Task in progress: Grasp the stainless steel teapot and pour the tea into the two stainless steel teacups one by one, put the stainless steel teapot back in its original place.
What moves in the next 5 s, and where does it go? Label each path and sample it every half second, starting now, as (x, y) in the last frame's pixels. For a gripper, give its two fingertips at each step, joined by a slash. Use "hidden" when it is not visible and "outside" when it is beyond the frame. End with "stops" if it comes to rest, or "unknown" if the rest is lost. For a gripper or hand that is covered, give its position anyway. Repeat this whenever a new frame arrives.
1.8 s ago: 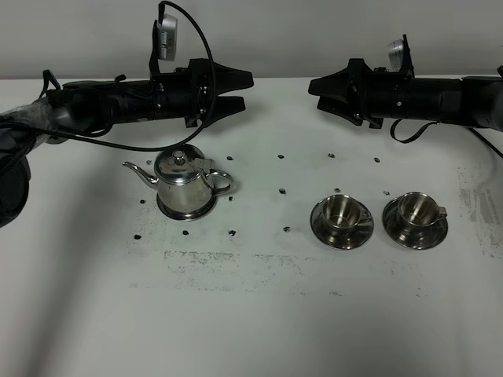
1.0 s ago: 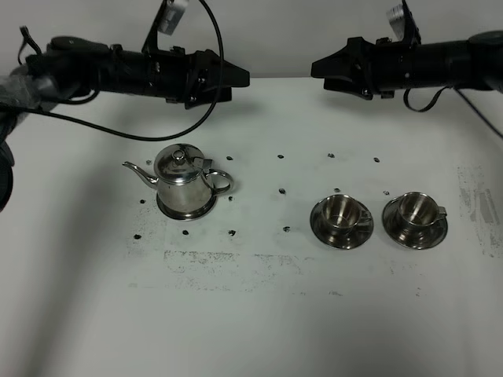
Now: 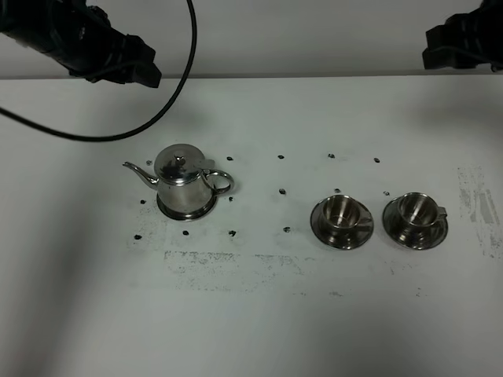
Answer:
left gripper: (158, 81)/(127, 79) (179, 105)/(174, 88) (197, 122)/(209, 94) (214, 126)/(223, 97) (227, 130)/(235, 100) (225, 134)/(234, 104) (225, 141)/(234, 111) (233, 162)/(240, 136) (235, 186)/(242, 160) (234, 206)/(240, 178) (222, 215)/(228, 189)

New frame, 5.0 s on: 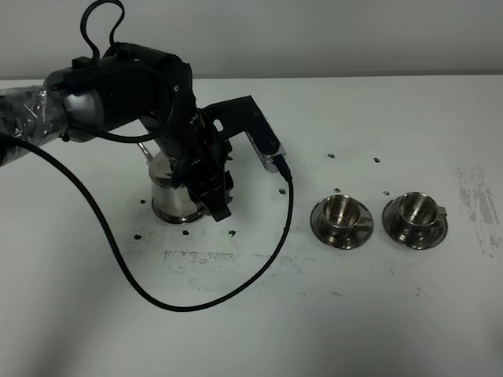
left gripper: (222, 214)/(229, 188) (214, 225)/(221, 198) (229, 227)/(237, 202) (216, 240)/(226, 213) (182, 255)/(186, 230) (157, 256)/(158, 232) (156, 265)/(155, 238) (133, 241)/(107, 231) (147, 226)/(119, 218) (167, 213)/(140, 205) (173, 212)/(144, 205)

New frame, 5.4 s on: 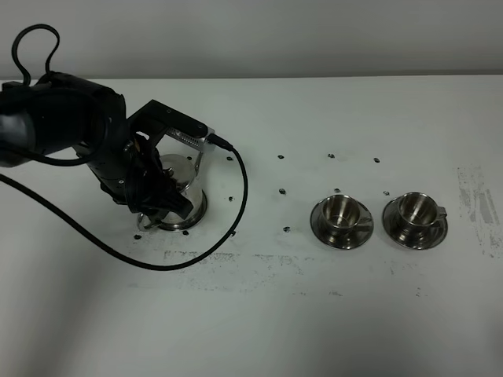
stainless steel teapot: (174, 191) (176, 188) (178, 189) (176, 171) (212, 136) (281, 109) (332, 106) (332, 121) (340, 136) (344, 134) (354, 138)
left gripper: (173, 215)/(141, 207) (166, 214)/(144, 208) (159, 213)/(151, 209) (154, 199)/(147, 195) (183, 163)/(177, 158) (247, 132)/(242, 125) (296, 122)/(293, 115) (297, 127)/(297, 119) (308, 126)/(310, 119) (314, 120)/(317, 113) (326, 120)/(330, 114)

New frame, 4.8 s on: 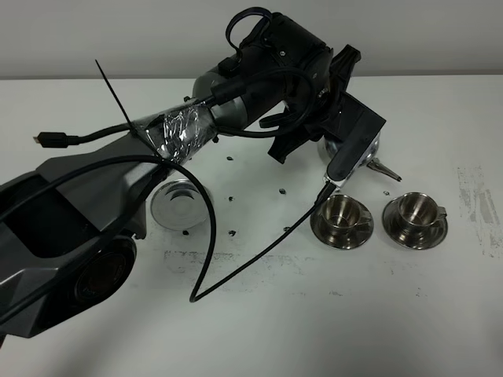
stainless steel teapot: (348, 137) (362, 141) (367, 141) (370, 146) (372, 147) (374, 147) (377, 146) (378, 145) (378, 145) (378, 145) (373, 143)
left gripper: (319, 120)/(323, 114) (335, 119)/(340, 113) (342, 117)/(347, 111) (348, 119)/(353, 114) (351, 120)/(356, 114) (354, 119)/(359, 113) (357, 117)/(362, 113) (358, 117)/(364, 112) (358, 117)/(364, 112) (358, 117)/(364, 112) (350, 117)/(355, 112)

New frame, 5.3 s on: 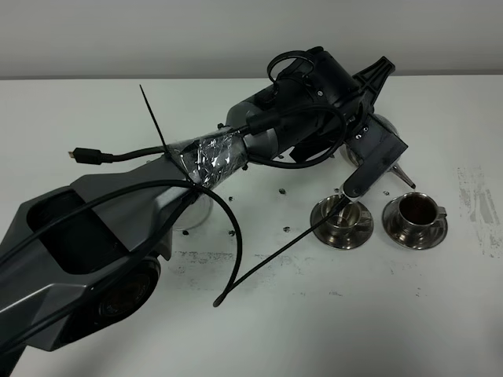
stainless steel teapot: (369, 142) (369, 148) (368, 187) (367, 223) (349, 258) (351, 265) (361, 262) (371, 260) (376, 261) stops
left gripper: (345, 117)/(350, 112) (339, 128)/(343, 122) (329, 173)/(332, 165) (330, 230)/(329, 221) (319, 280)/(315, 271) (324, 289)/(319, 282) (335, 287)/(330, 280) (346, 286)/(340, 279) (350, 288)/(345, 281) stops

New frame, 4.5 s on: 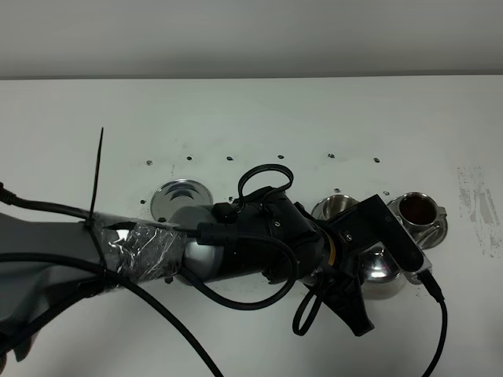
stainless steel teapot: (378, 261) (378, 261) (374, 266) (337, 205) (315, 182) (296, 169) (277, 156) (282, 153) (287, 150) (293, 147) (299, 145)
left gripper: (353, 288)/(347, 281) (353, 288)/(347, 281) (347, 291)/(342, 284) (307, 223)/(303, 215) (285, 190)/(284, 182) (268, 164)/(269, 157) (250, 139)/(254, 133) (261, 131)/(265, 125) (271, 124)/(276, 118) (278, 119)/(284, 115) (286, 115)/(292, 111)

